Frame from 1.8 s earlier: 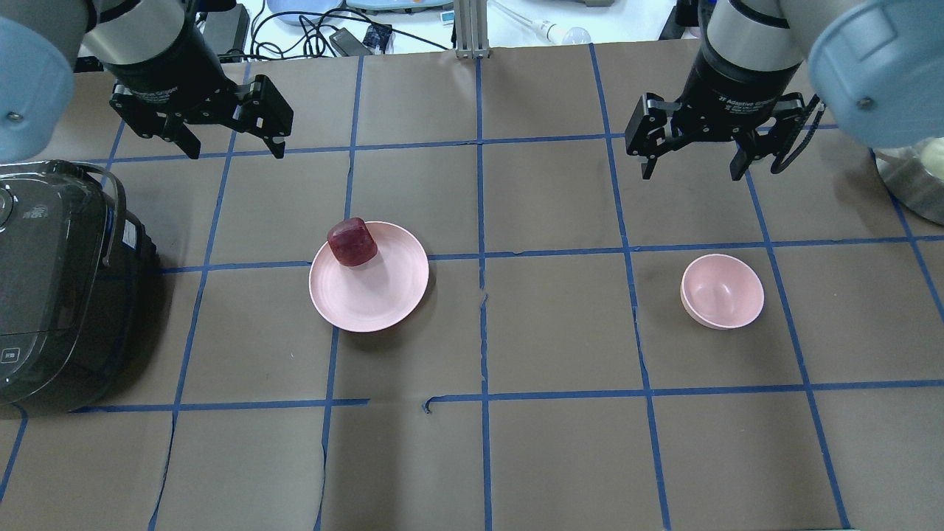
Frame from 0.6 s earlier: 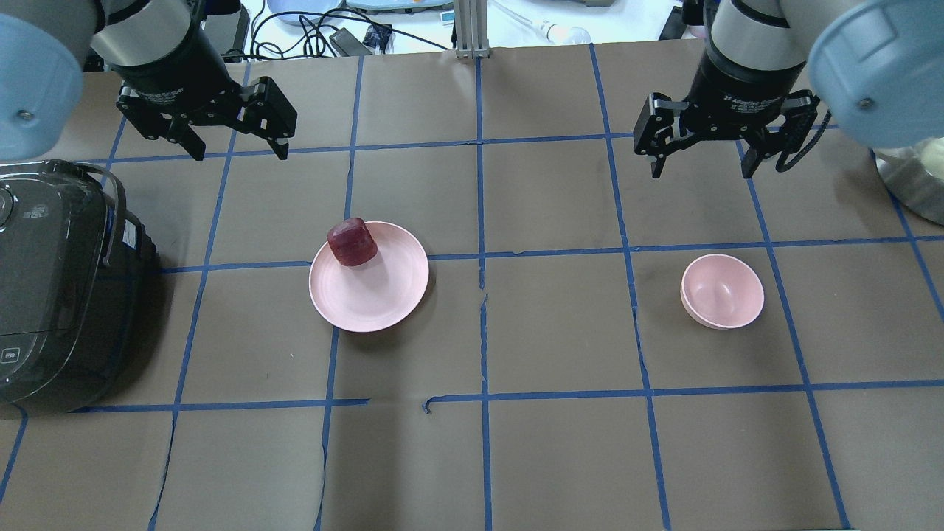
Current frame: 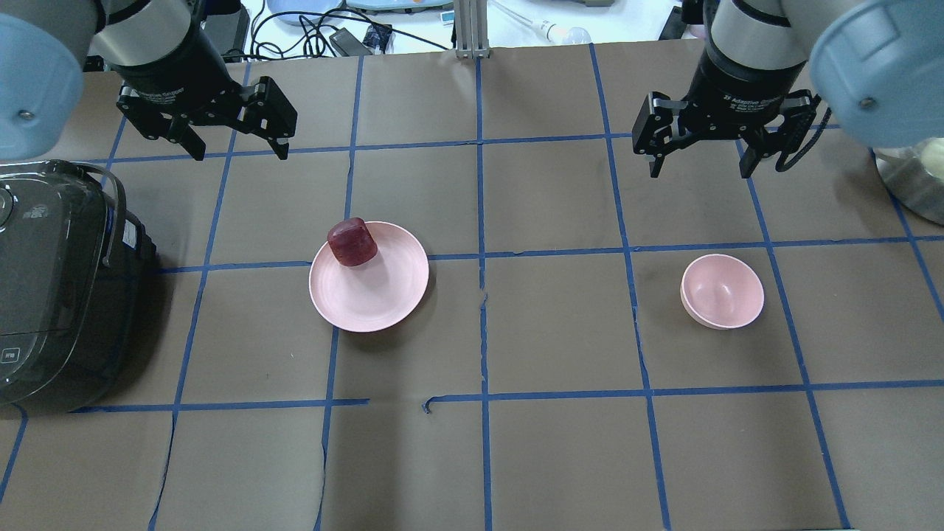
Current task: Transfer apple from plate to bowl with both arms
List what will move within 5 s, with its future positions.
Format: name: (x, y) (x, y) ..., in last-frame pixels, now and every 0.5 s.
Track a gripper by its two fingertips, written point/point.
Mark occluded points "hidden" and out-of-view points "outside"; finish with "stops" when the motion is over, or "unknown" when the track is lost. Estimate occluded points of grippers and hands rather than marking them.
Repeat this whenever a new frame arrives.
small pink bowl: (721, 291) (721, 291) (721, 291) (721, 291) (721, 291) (721, 291) (721, 291) (720, 291) (718, 291) (698, 284) (615, 284)
robot's left gripper: (208, 156)/(284, 154) (207, 153)/(282, 151) (233, 159)/(302, 156) (267, 180)/(328, 176) (288, 194)/(346, 185) (310, 210)/(364, 197) (322, 230)/(372, 214) (329, 254)/(378, 239) (336, 259)/(374, 247) (337, 255)/(375, 243) (335, 236)/(374, 224)
robot's right gripper: (656, 170)/(739, 170) (653, 169)/(735, 170) (649, 169)/(731, 171) (653, 177)/(733, 179) (661, 183)/(737, 182) (724, 219)/(787, 213) (729, 264)/(782, 256) (726, 280)/(773, 275) (742, 291)/(755, 290) (714, 287)/(716, 288) (627, 293)/(629, 293)

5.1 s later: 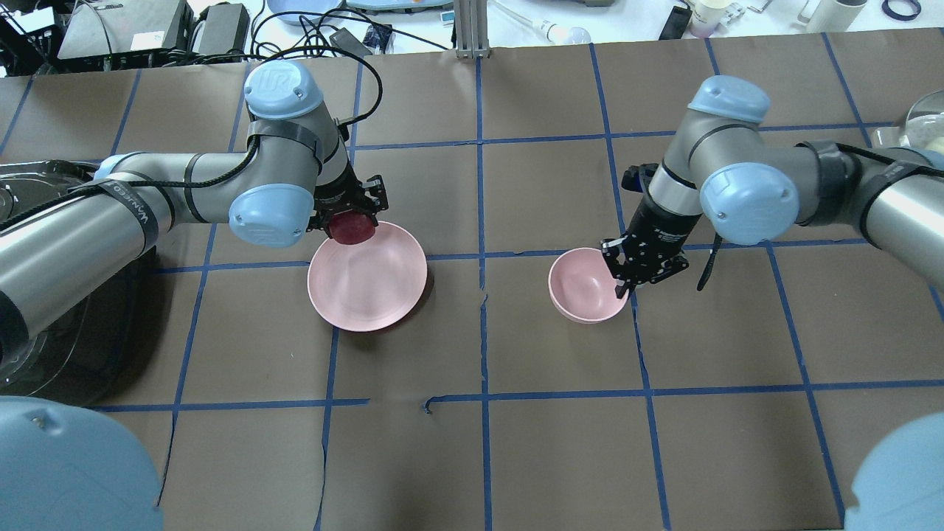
red apple: (350, 223) (348, 211) (347, 204) (347, 201) (345, 196) (398, 207) (461, 222) (496, 253) (526, 285) (545, 296) (554, 299)
small pink bowl: (587, 285) (574, 295) (565, 302) stops
robot's left gripper: (335, 229)/(374, 218) (333, 218)/(372, 206) (331, 215)/(371, 203) (329, 210)/(370, 199) (330, 206)/(371, 195) (355, 196)/(397, 187) (434, 222)/(480, 214) (486, 272)/(531, 263) (505, 301)/(550, 291) (518, 303)/(561, 292) (528, 308)/(570, 296)
robot's right gripper: (610, 297)/(613, 297) (599, 307)/(602, 307) (597, 252)/(635, 256) (637, 166)/(707, 168) (658, 151)/(734, 150) (659, 144)/(736, 144) (662, 141)/(740, 141) (667, 130)/(747, 131) stops

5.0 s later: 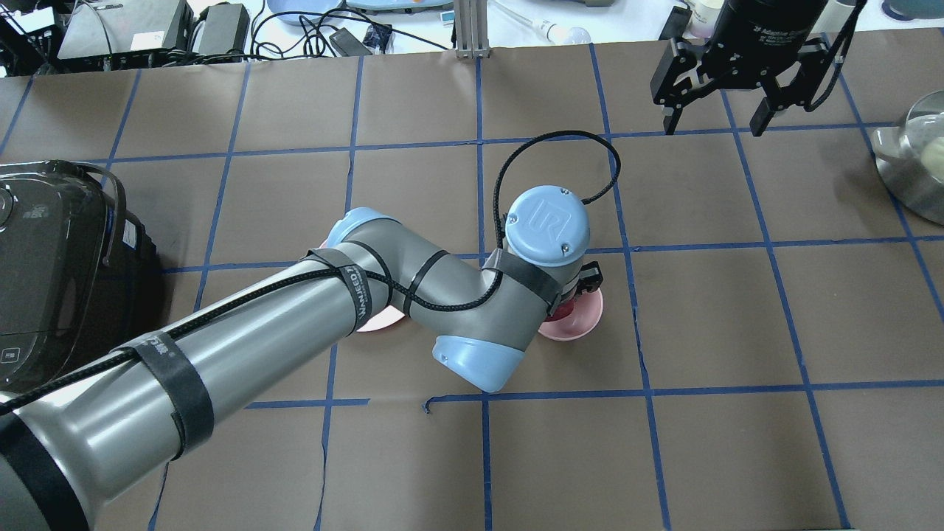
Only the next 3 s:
red apple: (555, 299) (565, 299) (601, 298) (585, 294) stops
small pink bowl: (565, 302) (566, 304) (587, 299) stops
robot's left gripper: (528, 308)/(570, 296) (538, 308)/(579, 294) (534, 305)/(588, 287) (517, 285)/(575, 269) (443, 248)/(502, 234) (346, 224)/(408, 211) (253, 190)/(325, 181)

